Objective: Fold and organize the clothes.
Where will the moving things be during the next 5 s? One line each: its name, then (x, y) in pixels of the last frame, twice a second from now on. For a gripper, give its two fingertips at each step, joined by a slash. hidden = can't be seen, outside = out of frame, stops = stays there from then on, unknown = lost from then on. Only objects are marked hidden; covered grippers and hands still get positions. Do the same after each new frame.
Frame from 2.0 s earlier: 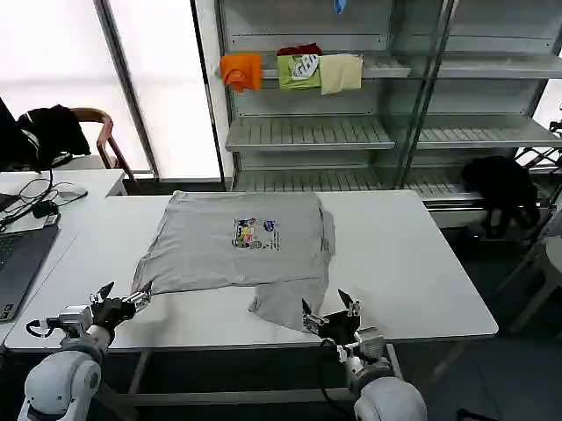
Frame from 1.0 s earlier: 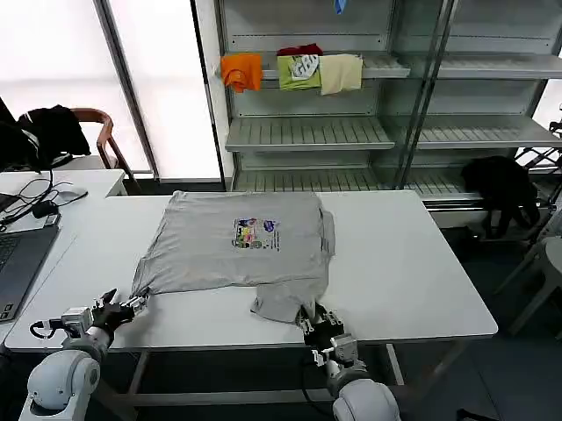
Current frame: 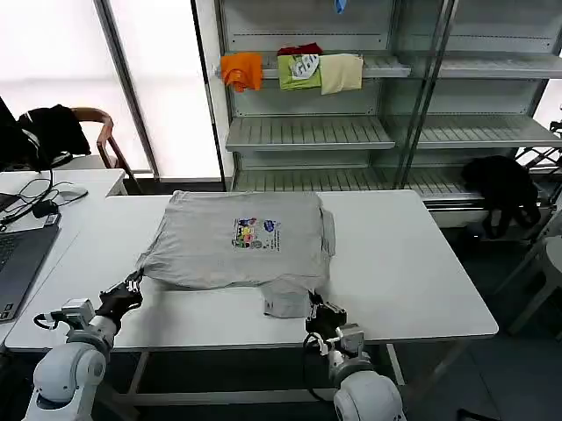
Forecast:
gray printed shirt: (240, 246) (241, 238) (243, 229) (243, 224) (244, 224) (244, 224) (244, 224) (244, 224) (244, 225) (243, 228) (245, 242)
robot's left gripper: (141, 265)/(141, 265) (146, 244)/(146, 244) (151, 227)/(151, 227) (154, 223)/(154, 223) (144, 230)/(170, 226) (140, 228)/(166, 224) (137, 244)/(163, 241) (137, 249)/(164, 246) (152, 252)/(153, 252) (152, 254)/(152, 254) (146, 271)/(146, 271)
robot's right gripper: (311, 282)/(311, 282) (311, 240)/(311, 240) (302, 212)/(302, 212) (309, 210)/(309, 210) (305, 209)/(330, 204) (312, 199)/(336, 195) (306, 229)/(332, 225) (319, 241)/(326, 240) (324, 248)/(324, 248) (324, 252)/(324, 252) (330, 265)/(330, 265)

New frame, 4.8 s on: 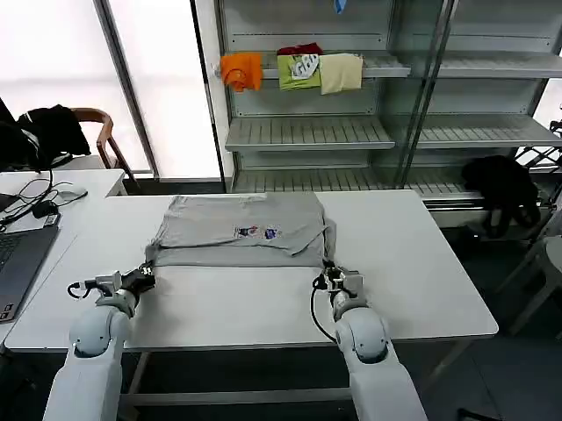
gray printed shirt: (243, 232) (247, 257) (247, 269) (247, 280) (247, 282) (247, 282) (247, 282) (247, 282) (246, 282) (244, 281) (241, 281)
robot's left gripper: (151, 263)/(151, 263) (135, 296)/(135, 296) (110, 326)/(144, 322) (95, 310)/(132, 304) (126, 255)/(158, 253) (147, 229)/(174, 229) (150, 232)/(175, 232) (150, 236)/(172, 237) (165, 241)/(166, 241) (163, 239)/(163, 239) (158, 226)/(158, 226)
robot's right gripper: (325, 258)/(325, 258) (342, 281)/(342, 281) (331, 314)/(362, 306) (338, 301)/(371, 295) (314, 242)/(343, 238) (295, 212)/(319, 207) (300, 221)/(323, 217) (309, 223)/(313, 223) (309, 228)/(309, 228) (306, 225)/(306, 225) (293, 209)/(293, 209)

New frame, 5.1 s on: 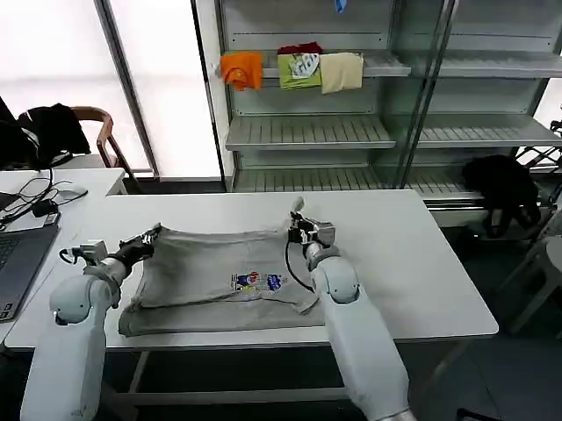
gray printed shirt: (241, 281) (241, 288) (241, 295) (243, 298) (244, 298) (244, 298) (244, 298) (246, 298) (241, 299) (210, 294) (179, 288)
robot's left gripper: (158, 227)/(158, 227) (153, 248)/(153, 248) (147, 263)/(147, 263) (150, 273)/(150, 273) (131, 278)/(157, 280) (123, 275)/(152, 275) (125, 293)/(155, 288) (145, 295)/(145, 295) (144, 293)/(144, 293) (80, 256)/(80, 256) (65, 222)/(65, 222)
robot's right gripper: (291, 209)/(291, 209) (304, 234)/(304, 234) (323, 260)/(323, 260) (314, 274)/(341, 267) (317, 275)/(344, 265) (330, 256)/(359, 249) (354, 229)/(385, 228) (360, 225)/(391, 225) (367, 225)/(398, 226) (371, 228)/(402, 230) (368, 239)/(398, 241)

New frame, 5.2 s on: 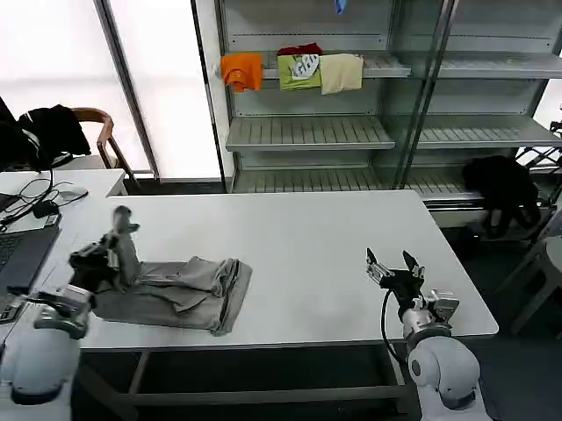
gray printed shirt: (167, 286) (181, 290) (184, 293) (184, 294) (184, 294) (185, 294) (186, 294) (187, 294) (170, 287) (125, 270) (79, 253)
robot's left gripper: (110, 230)/(111, 230) (193, 250)/(193, 250) (210, 265)/(237, 280) (227, 278)/(253, 292) (201, 255)/(232, 262) (116, 264)/(147, 264) (118, 282)/(147, 280) (142, 290)/(142, 290) (145, 285)/(145, 285) (78, 239)/(78, 239) (40, 203)/(41, 204)
robot's right gripper: (371, 244)/(401, 246) (376, 252)/(407, 254) (373, 254)/(403, 256) (372, 254)/(401, 257) (373, 256)/(403, 259) (367, 257)/(397, 259) (370, 259)/(399, 261) (372, 260)/(402, 262) (372, 260)/(402, 263) (371, 261)/(401, 264) (370, 267)/(399, 269)

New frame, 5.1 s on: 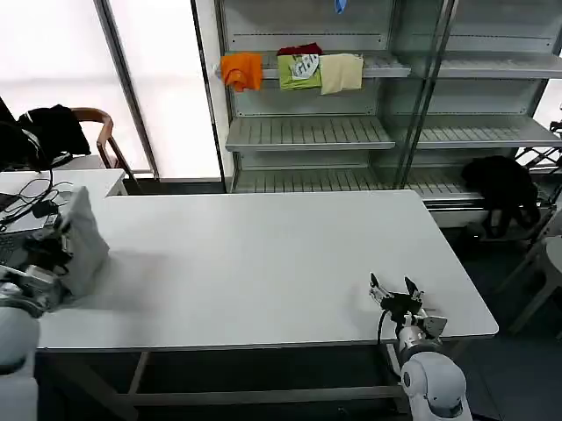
gray printed shirt: (70, 250) (132, 255) (193, 260) (243, 264) (244, 264) (244, 264) (246, 264) (258, 264) (268, 264) (272, 265) (276, 266)
robot's left gripper: (55, 210)/(56, 211) (151, 241)/(152, 242) (240, 250)/(241, 250) (276, 237)/(304, 247) (233, 207)/(264, 213) (192, 229)/(223, 233) (178, 245)/(208, 247) (174, 249)/(205, 251) (182, 250)/(212, 252) (169, 246)/(200, 248) (151, 238)/(183, 239)
robot's right gripper: (372, 269)/(401, 272) (390, 277)/(419, 281) (402, 281)/(432, 286) (391, 278)/(422, 282) (331, 268)/(358, 270) (286, 254)/(305, 258) (287, 255)/(287, 255) (291, 251)/(291, 251) (300, 244)/(322, 252) (344, 258)/(371, 259) (401, 258)/(434, 256)

